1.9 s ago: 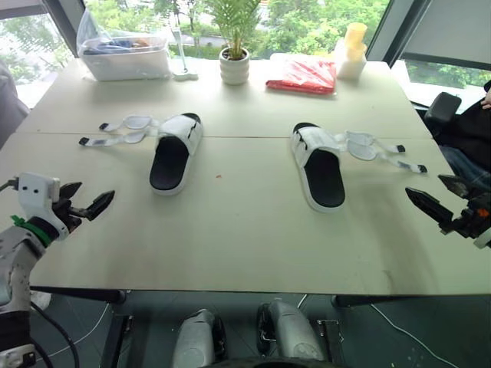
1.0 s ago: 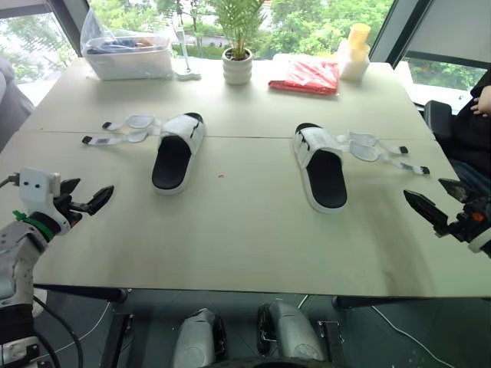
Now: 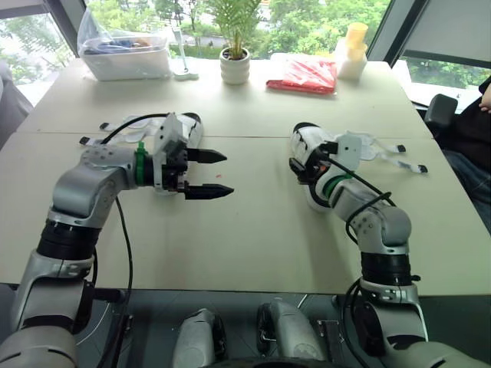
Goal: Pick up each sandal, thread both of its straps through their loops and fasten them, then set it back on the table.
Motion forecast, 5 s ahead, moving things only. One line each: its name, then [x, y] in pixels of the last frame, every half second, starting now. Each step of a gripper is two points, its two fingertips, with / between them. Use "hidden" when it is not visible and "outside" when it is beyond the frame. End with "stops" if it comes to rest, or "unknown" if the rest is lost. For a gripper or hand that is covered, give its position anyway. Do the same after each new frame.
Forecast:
white and black sandal: [318, 166] [315, 163] [302, 170] [285, 226] [285, 235] stops
left gripper: [227, 159]/[234, 190] [231, 157]/[239, 188] [229, 159]/[236, 189] [219, 178]/[218, 211] [225, 192]/[221, 222] [235, 210]/[236, 215] stops
right gripper: [290, 159]/[315, 147] [295, 143]/[305, 139] [278, 164]/[285, 159] [266, 242]/[270, 232] [269, 280]/[275, 228] [300, 258]/[307, 222] [305, 179]/[315, 182] [295, 161]/[306, 173] [295, 162]/[298, 165] [283, 176]/[289, 183] [275, 187]/[284, 197]

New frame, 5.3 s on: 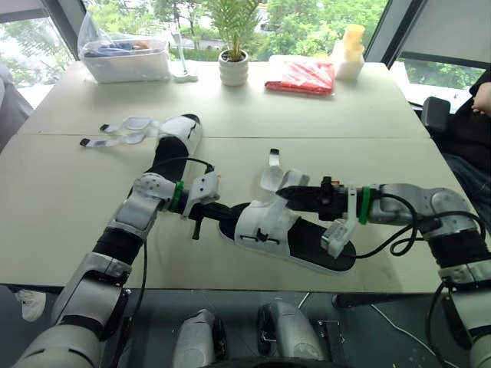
right gripper: [275, 192]/[285, 203] [277, 208]/[290, 205] [278, 224]/[296, 208] [269, 211]/[274, 209] [270, 207]/[273, 205] [269, 214]/[273, 213] [268, 220]/[271, 219] [269, 223]/[272, 222] [270, 227]/[273, 225] [267, 234]/[270, 233] [263, 245]/[266, 242]

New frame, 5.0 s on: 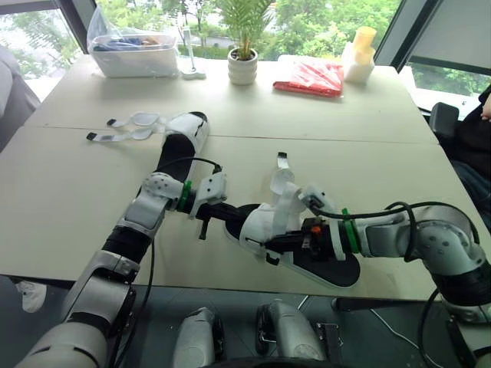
white and black sandal: [290, 243] [292, 244] [291, 244] [289, 242] [292, 240] [297, 237] stops
left gripper: [244, 214]/[242, 219] [247, 214]/[246, 220] [245, 213]/[244, 218] [243, 211]/[242, 216] [247, 213]/[245, 218] [252, 215]/[250, 221] stops
right gripper: [263, 245]/[266, 242] [281, 260]/[287, 250] [277, 260]/[283, 252] [261, 254]/[267, 252] [265, 268]/[270, 265] [278, 287]/[281, 283] [286, 338]/[289, 333] [284, 278]/[288, 274] [283, 218]/[287, 215] [275, 202]/[287, 195] [267, 200]/[284, 189]

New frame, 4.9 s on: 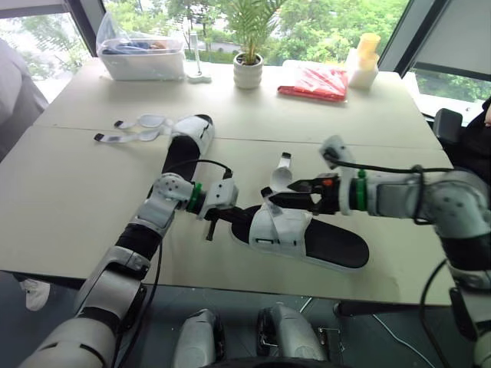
right gripper: [268, 198]/[287, 186] [262, 208]/[273, 199] [266, 202]/[272, 197] [277, 196]/[283, 192] [289, 191]/[293, 188] [300, 186]/[303, 183] [296, 191]/[299, 189] [292, 193]/[296, 190] [292, 191]/[296, 188] [289, 185]/[293, 184] [263, 175]/[269, 172]

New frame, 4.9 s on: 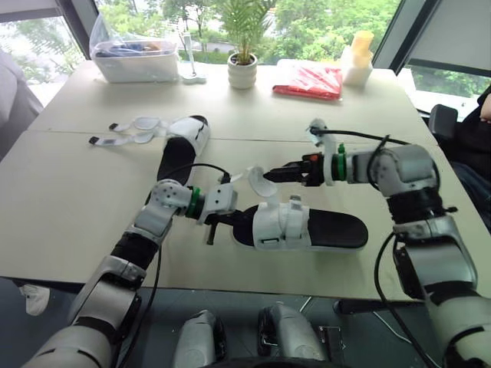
right gripper: [262, 176]/[268, 173] [267, 171]/[272, 168] [272, 166]/[276, 164] [273, 161]/[279, 162] [269, 157]/[279, 164] [272, 158]/[282, 166] [268, 152]/[275, 158] [262, 154]/[270, 161] [256, 159]/[265, 167] [250, 163]/[260, 171] [244, 166]/[252, 170]

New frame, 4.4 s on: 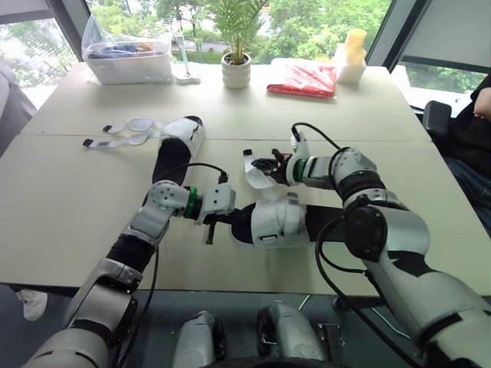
right gripper: [251, 163]/[262, 172] [246, 165]/[254, 170] [240, 168]/[246, 168] [244, 166]/[248, 163] [262, 156]/[265, 154] [266, 166]/[269, 165] [265, 189]/[268, 192] [269, 176]/[271, 191] [321, 146]/[305, 187] [284, 269]/[298, 248] [277, 247]/[287, 233]

